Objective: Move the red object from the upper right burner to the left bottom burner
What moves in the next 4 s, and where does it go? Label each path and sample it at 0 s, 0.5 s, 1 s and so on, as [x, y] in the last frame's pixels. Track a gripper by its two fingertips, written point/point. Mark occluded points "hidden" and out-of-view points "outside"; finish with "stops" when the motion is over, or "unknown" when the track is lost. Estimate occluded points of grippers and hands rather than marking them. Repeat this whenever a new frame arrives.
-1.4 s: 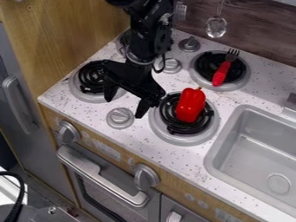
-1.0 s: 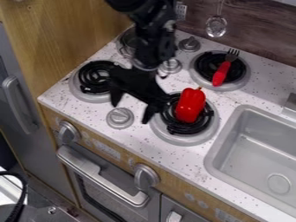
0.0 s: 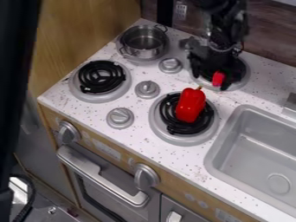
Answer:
red-handled fork: [225, 68] [225, 68] [225, 68] [227, 68] [225, 71] [200, 53] [126, 57] [97, 63] [97, 68]
black robot gripper: [196, 77]/[223, 90] [207, 80]/[233, 91] [210, 81]/[235, 92] [212, 81]/[230, 89] [211, 84]/[225, 91] [184, 66]/[199, 73] [111, 69]/[125, 75] [81, 75]/[96, 81] [79, 76]/[100, 83]

